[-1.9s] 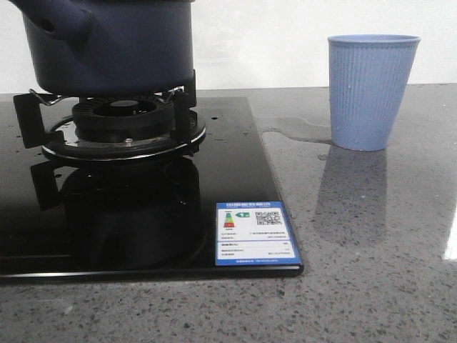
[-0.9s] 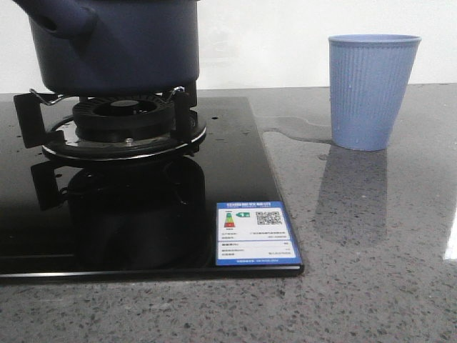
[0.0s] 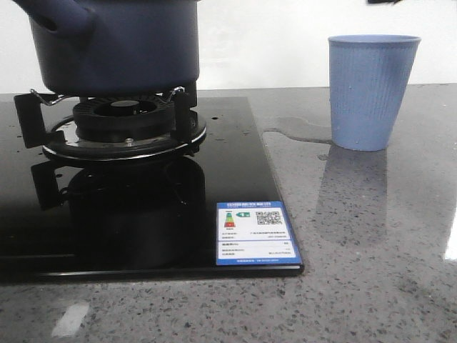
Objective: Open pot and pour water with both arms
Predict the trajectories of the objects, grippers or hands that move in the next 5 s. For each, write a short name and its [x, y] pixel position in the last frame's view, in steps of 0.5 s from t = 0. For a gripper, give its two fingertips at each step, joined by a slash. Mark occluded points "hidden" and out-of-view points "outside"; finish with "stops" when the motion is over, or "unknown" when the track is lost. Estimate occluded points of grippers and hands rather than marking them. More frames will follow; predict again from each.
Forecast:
light blue ribbed cup: [371, 91] [371, 91] [371, 91] [372, 91] [376, 90] [378, 89] [368, 77] [323, 10] hidden hidden hidden
right gripper: outside [346, 29]/[439, 25] [339, 43]/[427, 41] [334, 57]/[419, 55] [335, 70]/[417, 67] [336, 80]/[415, 77] [339, 80]/[410, 77] outside outside outside outside

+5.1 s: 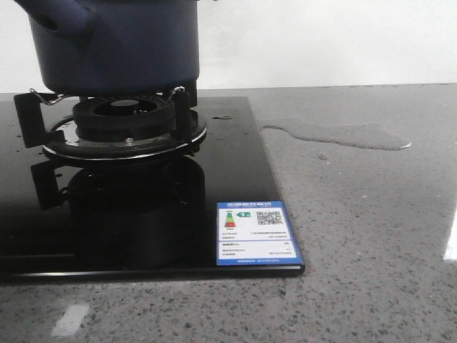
light blue ribbed cup: hidden hidden hidden hidden hidden hidden [396, 48] [408, 90] stops
right gripper: outside outside outside outside outside outside [352, 29]/[431, 23] [363, 60]/[443, 56] outside outside outside

